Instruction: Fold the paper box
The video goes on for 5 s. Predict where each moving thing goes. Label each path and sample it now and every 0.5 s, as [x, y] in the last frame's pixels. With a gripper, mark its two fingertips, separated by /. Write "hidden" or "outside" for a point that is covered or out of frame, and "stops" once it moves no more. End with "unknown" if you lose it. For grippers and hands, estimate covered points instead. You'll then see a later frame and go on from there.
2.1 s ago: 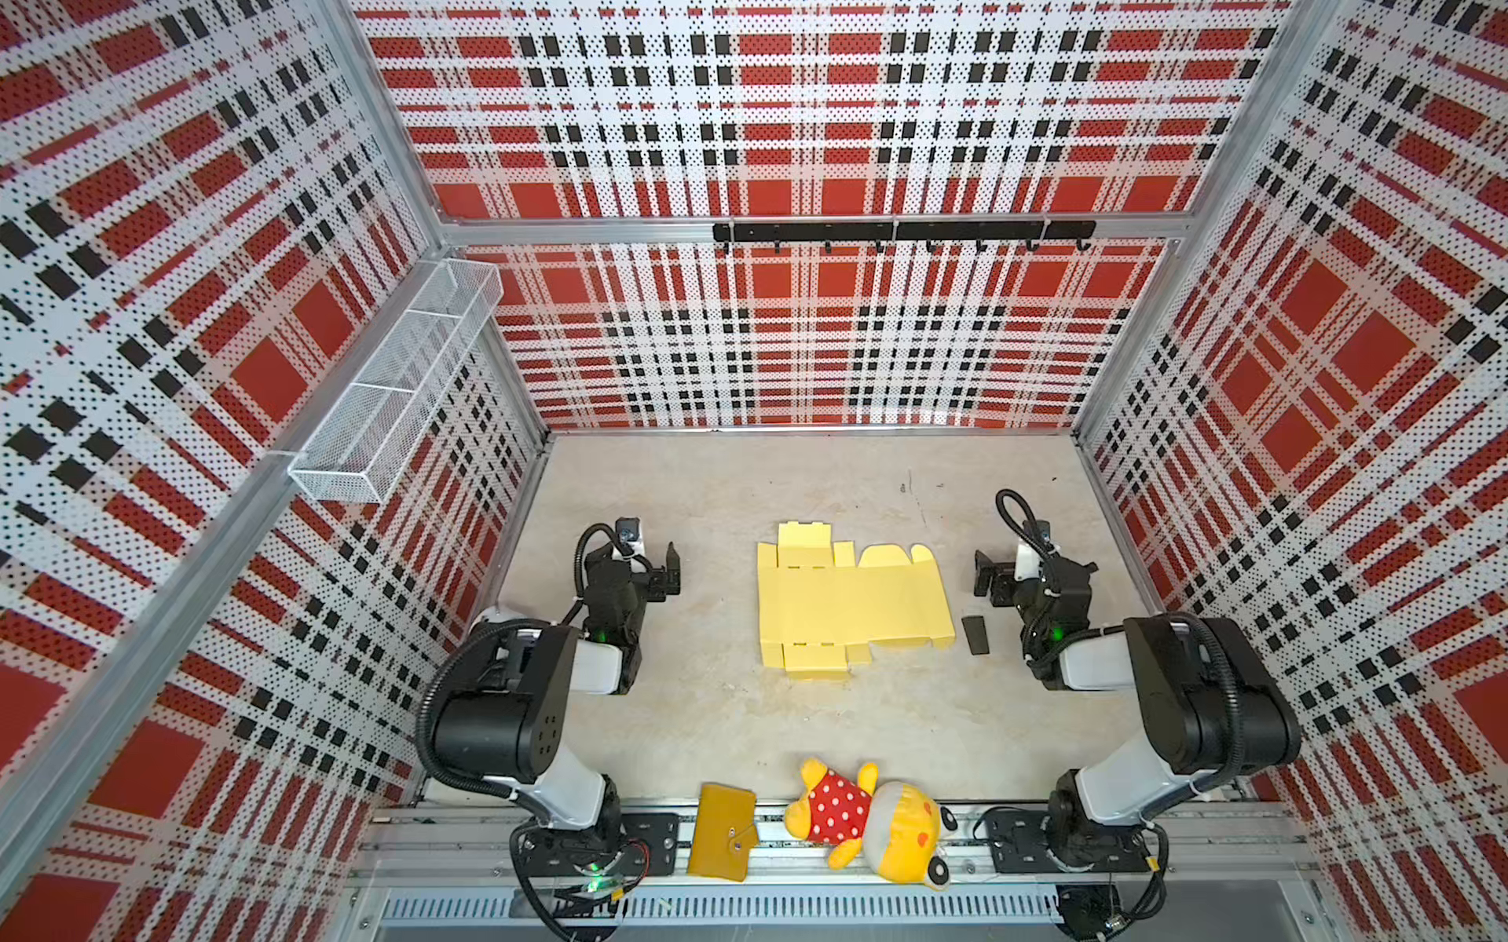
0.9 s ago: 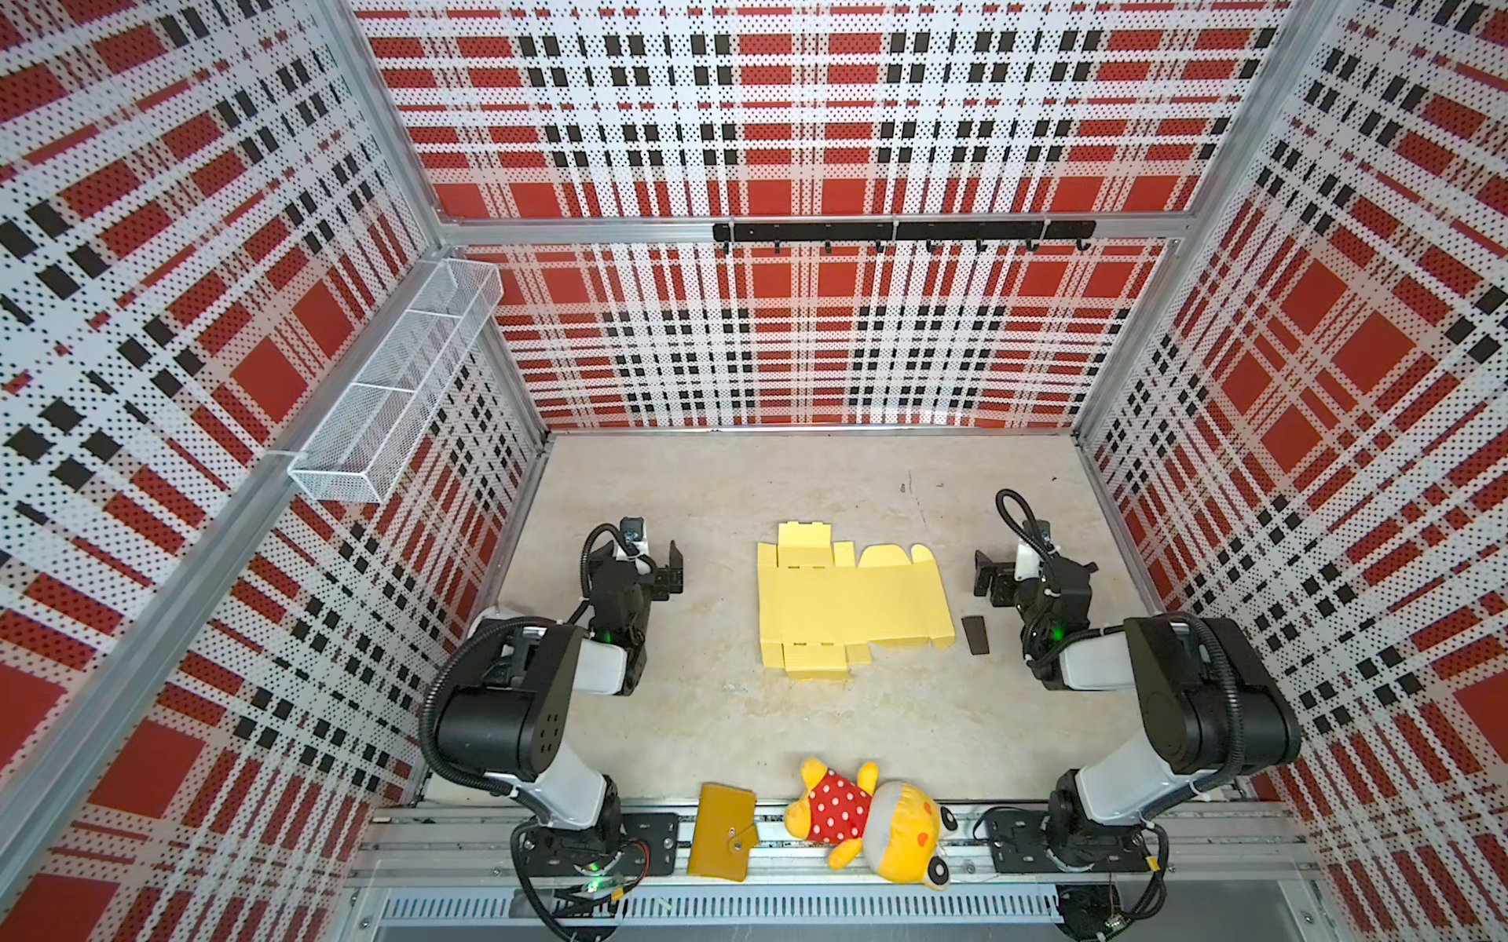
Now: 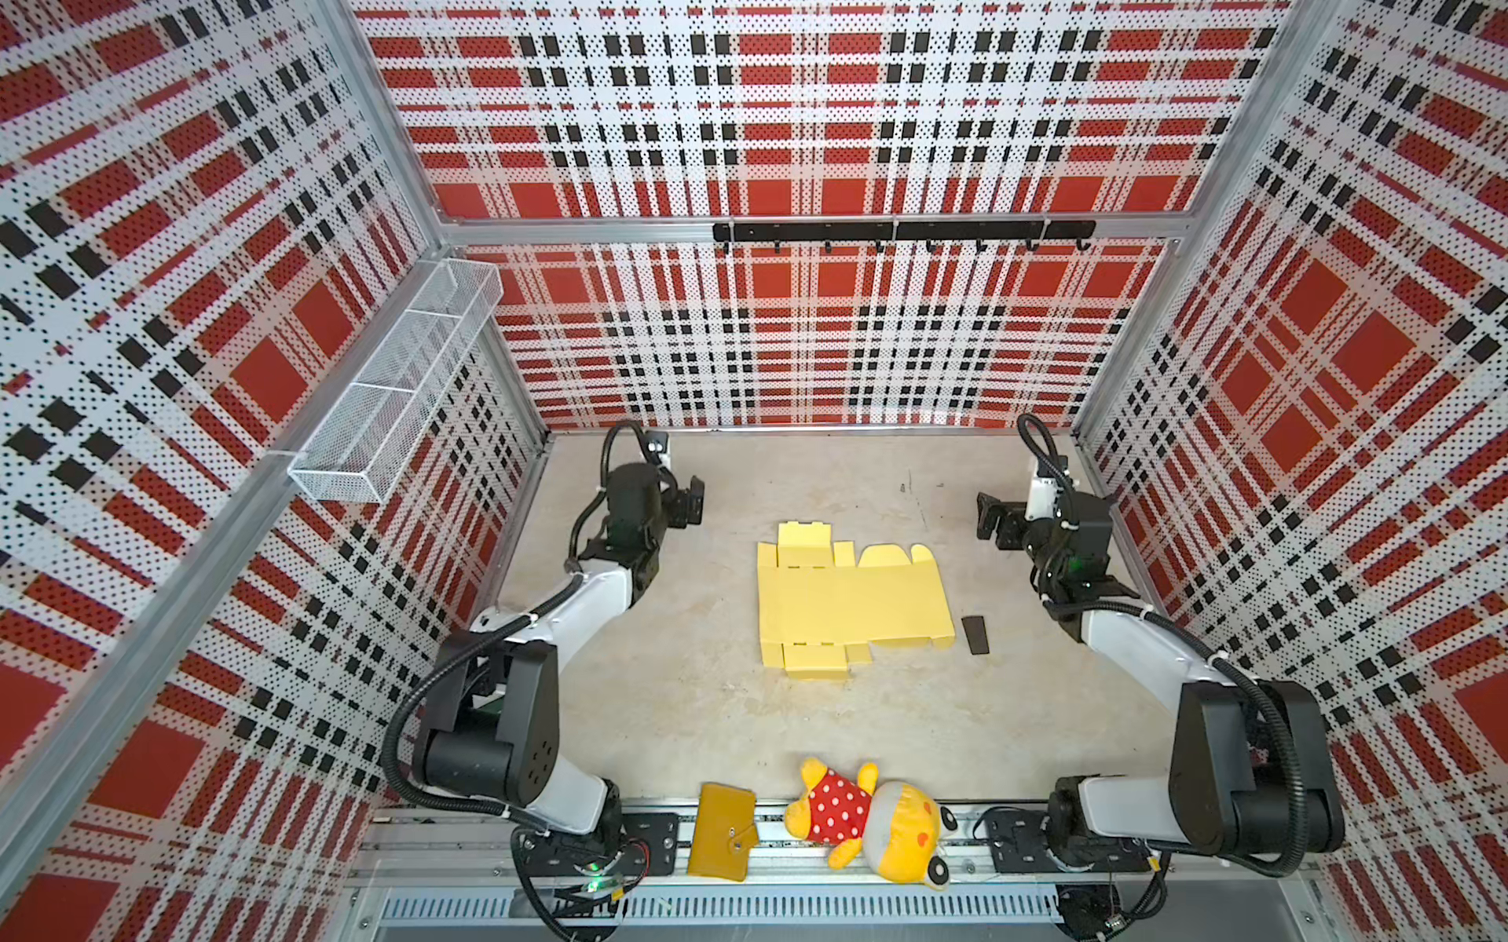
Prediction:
yellow paper box: [844, 601] [844, 601] [841, 601] [839, 601] [831, 601] [825, 600] [825, 598] [825, 598] [813, 568] [801, 589] [795, 593]
robot's left gripper: [633, 476]/[690, 482] [692, 546]/[742, 537] [725, 586]/[766, 565] [740, 594]/[772, 574] [744, 592]/[769, 576] [745, 586]/[761, 577] [746, 582]/[756, 577] [746, 579]/[749, 578] [750, 529]/[752, 529] stops
robot's right gripper: [980, 497]/[1035, 497] [932, 546]/[979, 557] [918, 568]/[956, 581] [907, 582]/[941, 594] [886, 584]/[919, 594] [887, 587]/[920, 598] [888, 586]/[921, 597] [904, 566]/[941, 574] [909, 516]/[946, 516] [857, 506]/[886, 487] [831, 505]/[851, 481]

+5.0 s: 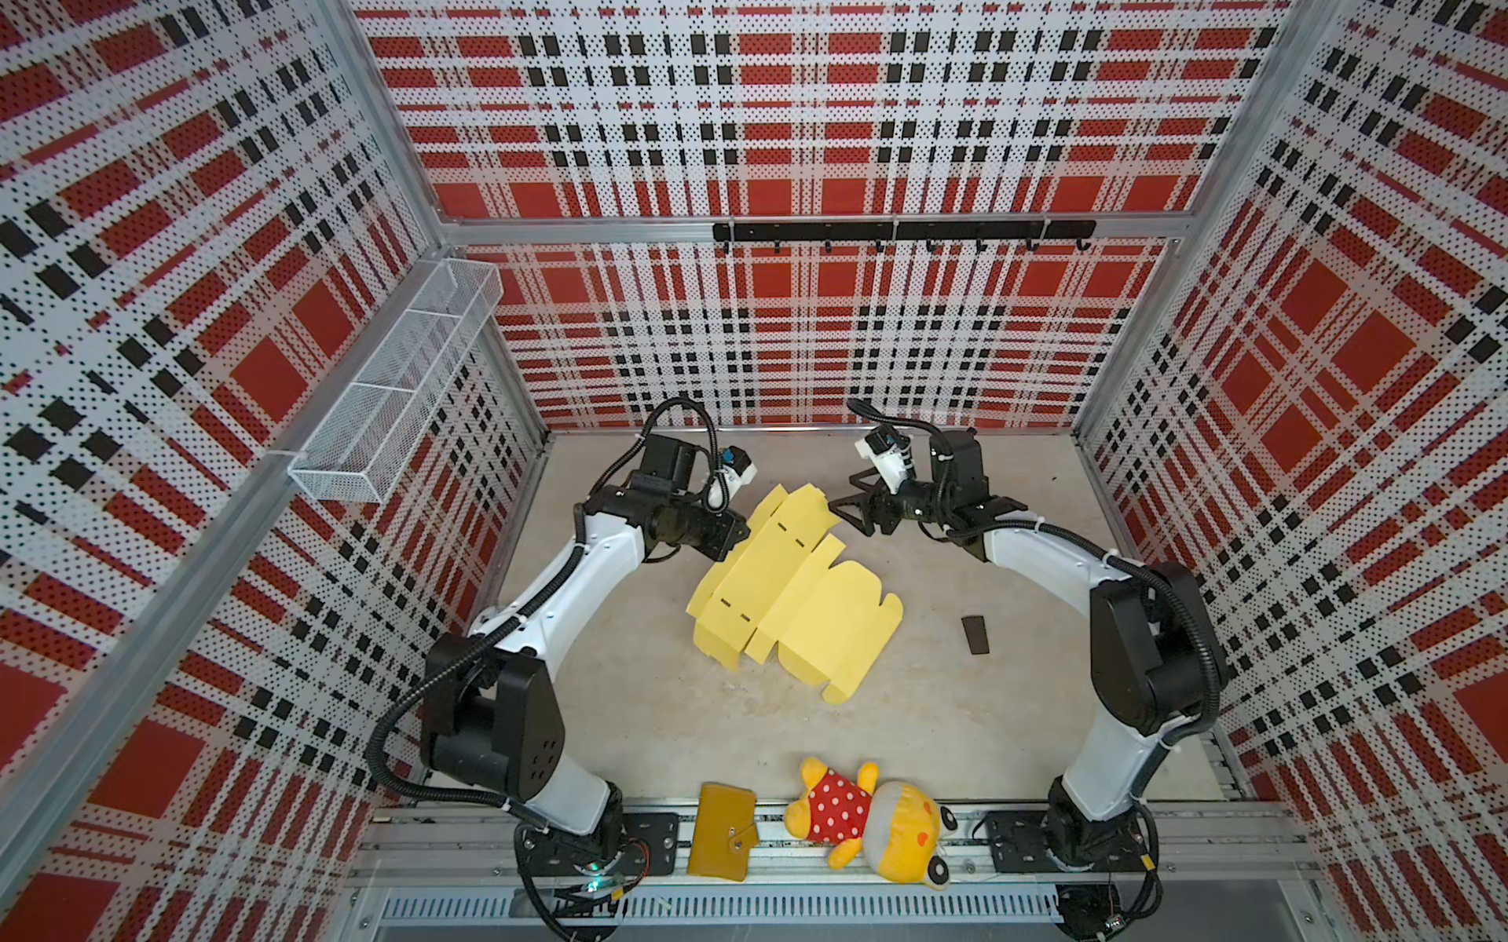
yellow paper box: [794, 593] [794, 594] [789, 600] [793, 593] [806, 582] [806, 555] [806, 538] stops
robot's right gripper: [830, 506]/[849, 482] [814, 513]/[821, 499] [818, 512]/[818, 512] [830, 503]/[830, 503] [835, 503]/[839, 495] [827, 516]/[847, 489] [739, 586]/[771, 543] [722, 582]/[760, 541] [725, 570]/[766, 531] [743, 553]/[785, 517] [755, 541]/[798, 507]

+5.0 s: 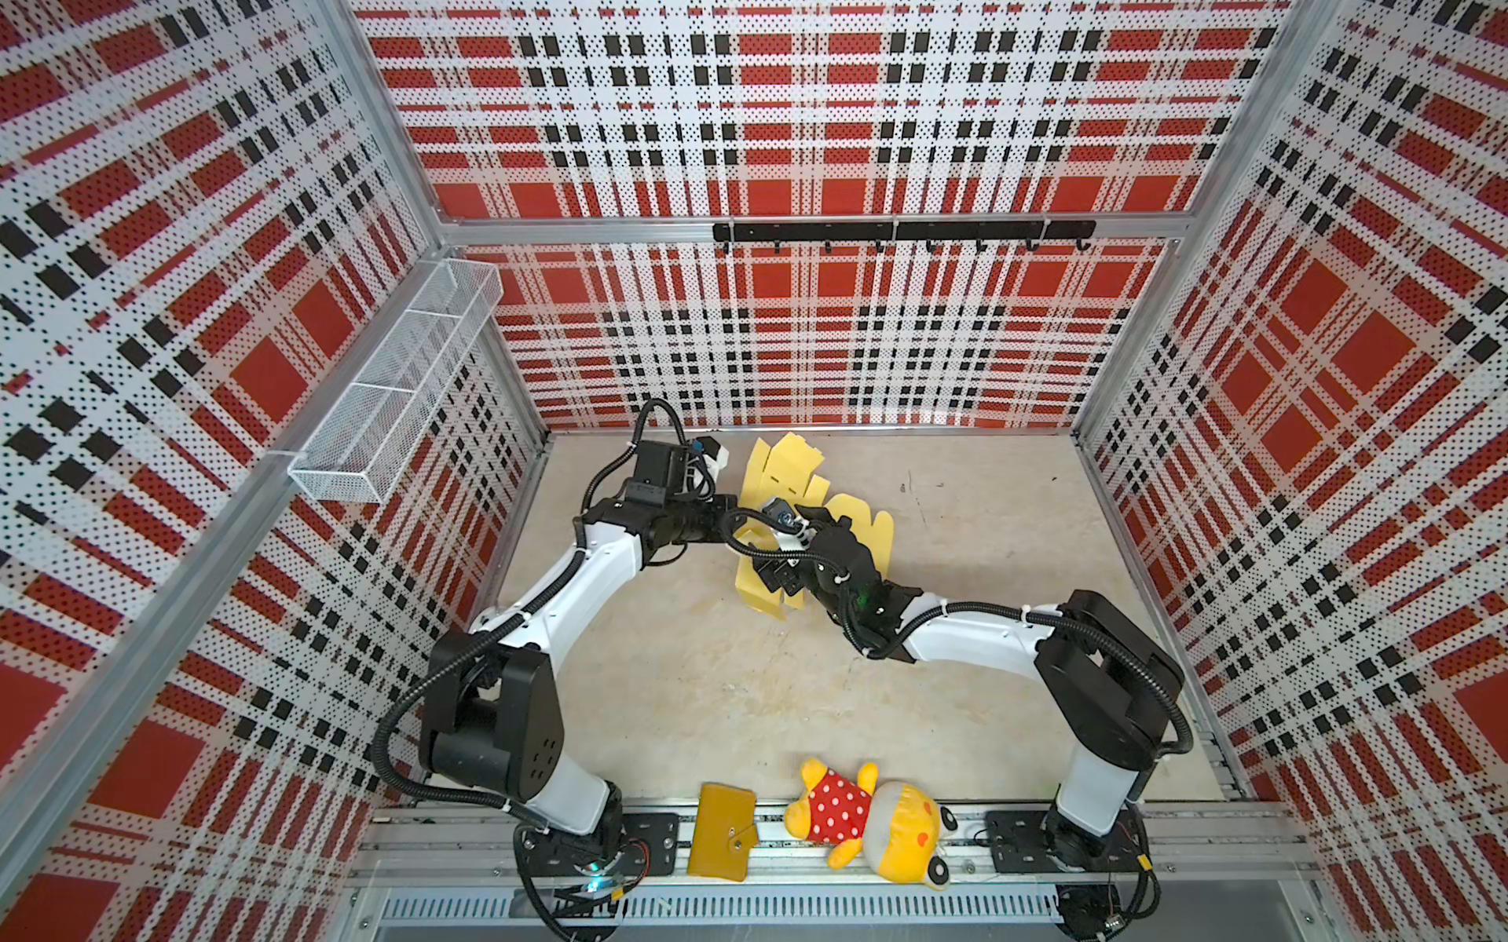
robot's right gripper: [754, 542]/[797, 508] [753, 540]/[795, 507] [753, 544]/[793, 511] [751, 541]/[792, 507] [785, 583]/[822, 541] [802, 609]/[836, 561] [788, 615]/[817, 567] [796, 599]/[828, 552] [805, 582]/[839, 538] [798, 569]/[833, 526] [801, 568]/[837, 526]

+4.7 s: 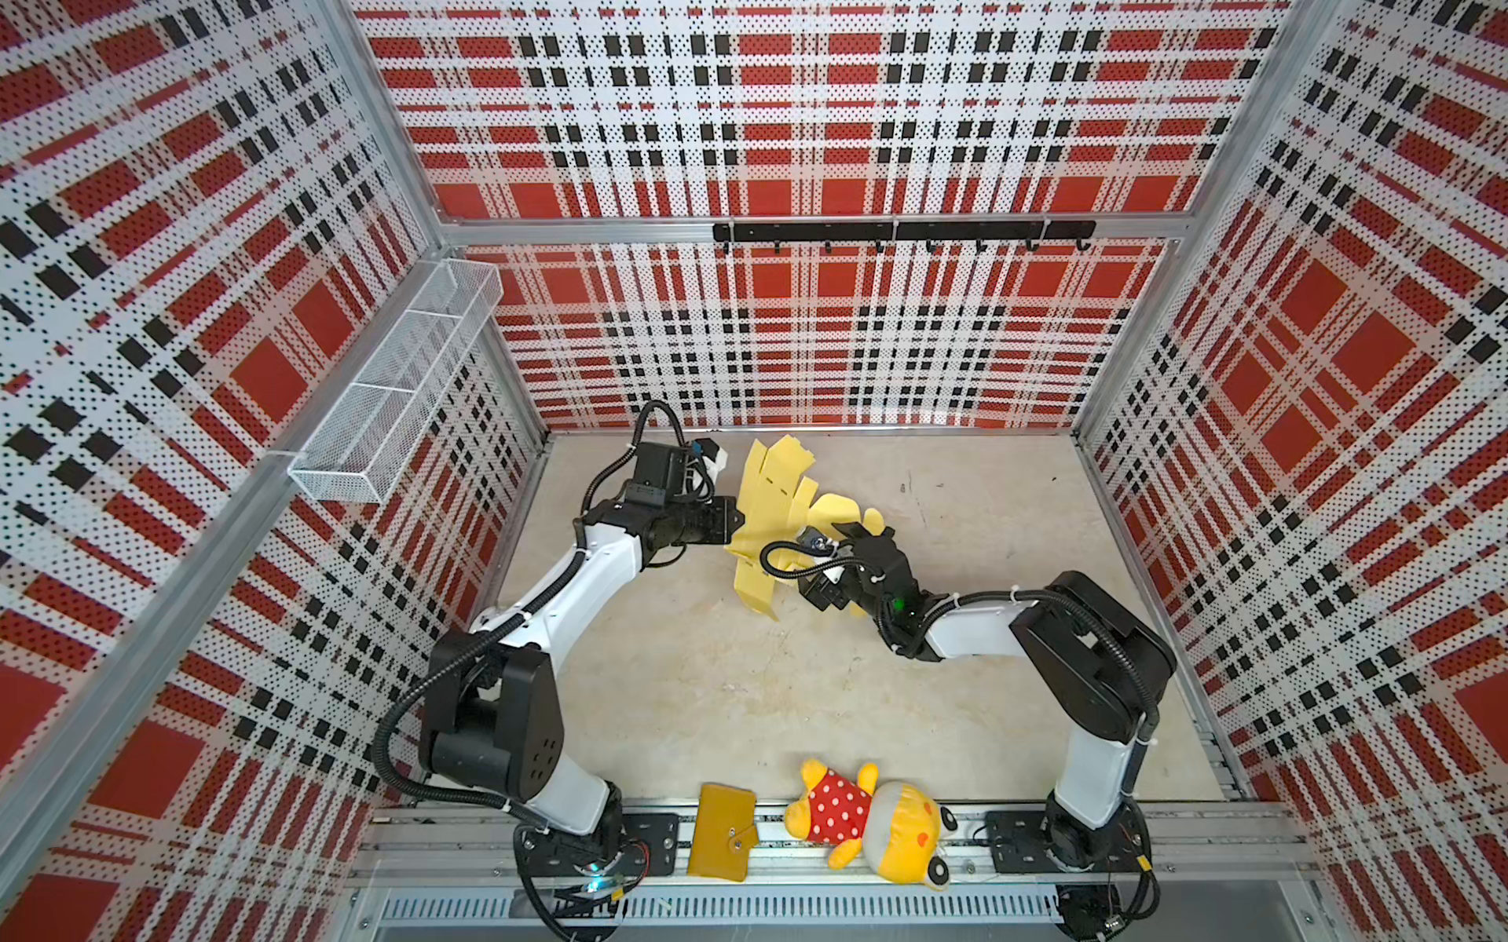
yellow paper box: [796, 523] [798, 523] [790, 533] [802, 551] [820, 551] [827, 561] [833, 570] stops
robot's left gripper: [742, 520]/[743, 520] [742, 520]/[743, 520] [733, 520]/[733, 520] [749, 513]/[750, 513] [781, 490]/[781, 491] [802, 498]/[802, 498] [813, 504]/[813, 505] [815, 508]/[815, 508] [816, 512]/[816, 513] [817, 503]/[820, 549] [749, 478]/[769, 522]
robot's right gripper: [800, 568]/[835, 526] [799, 568]/[835, 526] [804, 561]/[843, 524] [821, 520]/[860, 506] [875, 505]/[900, 529] [866, 477]/[879, 506] [853, 485]/[861, 511] [848, 493]/[854, 509] [849, 500]/[852, 507] [850, 504]/[850, 505] [859, 509]/[859, 510]

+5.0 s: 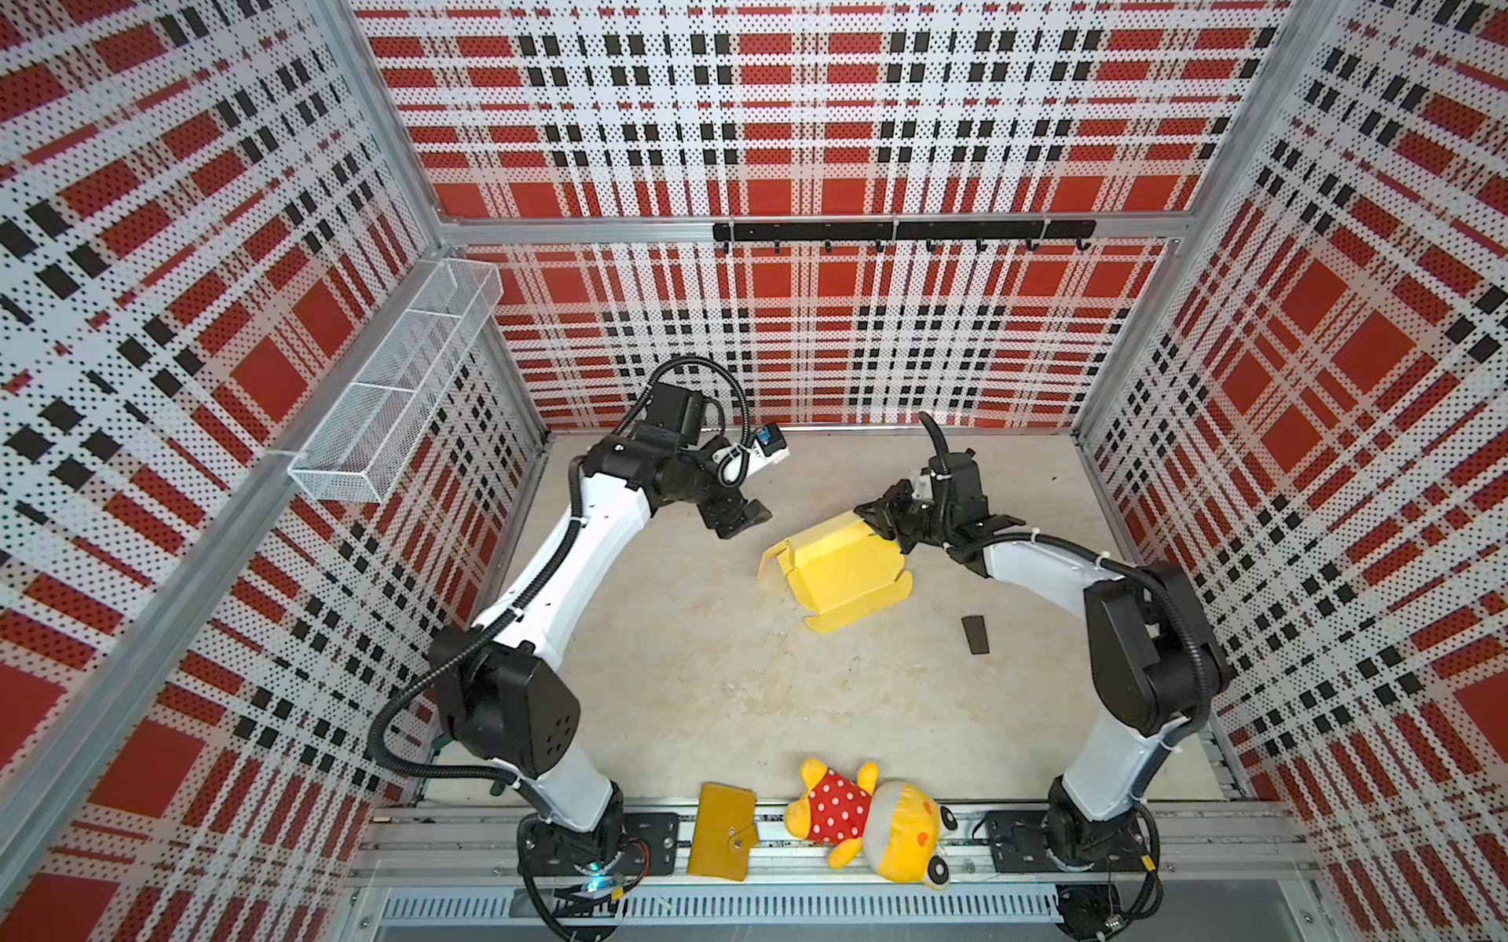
robot's left gripper: [750, 474]/[770, 518] [779, 517]/[808, 533] [798, 537]/[827, 542] [805, 556]/[832, 556] [806, 556]/[831, 556] [806, 557]/[829, 557] [797, 549]/[823, 553] [746, 555]/[770, 576] [734, 571]/[752, 602] [769, 569]/[783, 593] [778, 567]/[794, 586]

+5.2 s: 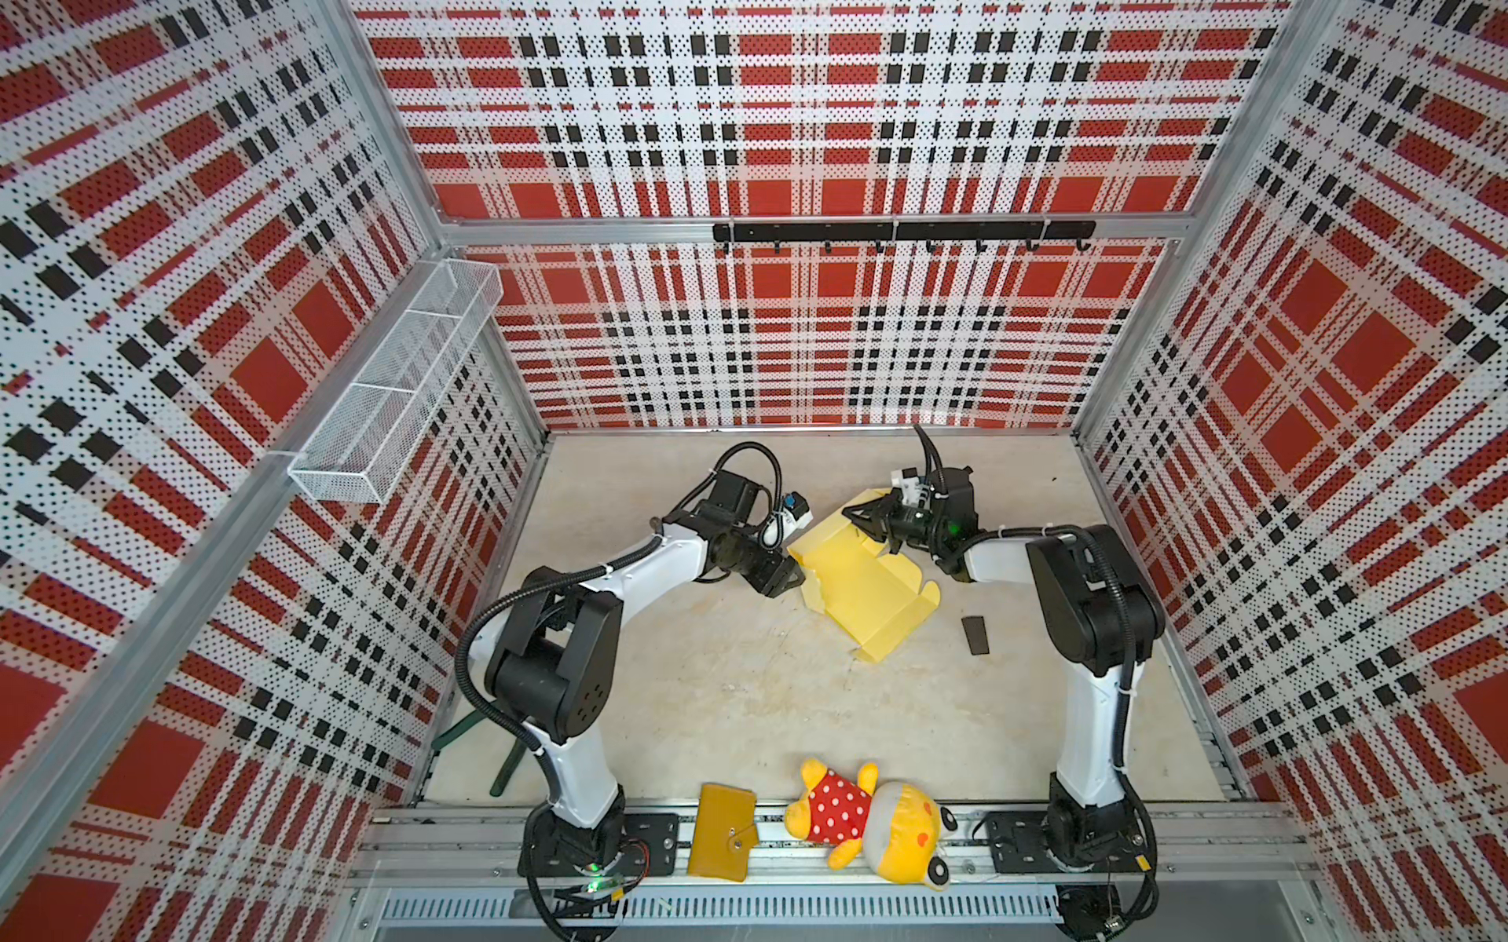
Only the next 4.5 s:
yellow paper box: [865, 575] [878, 572] [887, 570] [891, 571] [900, 573] [898, 576] [898, 582] [904, 591] stops
robot's left gripper: [782, 561]/[801, 579] [797, 558]/[818, 572] [815, 568]/[836, 578] [816, 557]/[838, 562] [820, 549]/[843, 554] [827, 553]/[849, 561] [835, 553]/[855, 567] [836, 567]/[861, 587] [843, 574]/[868, 600] [842, 580]/[859, 600]
robot's right gripper: [844, 511]/[844, 511] [857, 506]/[857, 506] [867, 506]/[867, 506] [872, 505]/[872, 505] [870, 516]/[870, 516] [874, 510]/[874, 510] [883, 512]/[883, 512] [905, 527]/[905, 527] [917, 535]/[917, 535] [920, 535]/[920, 535]

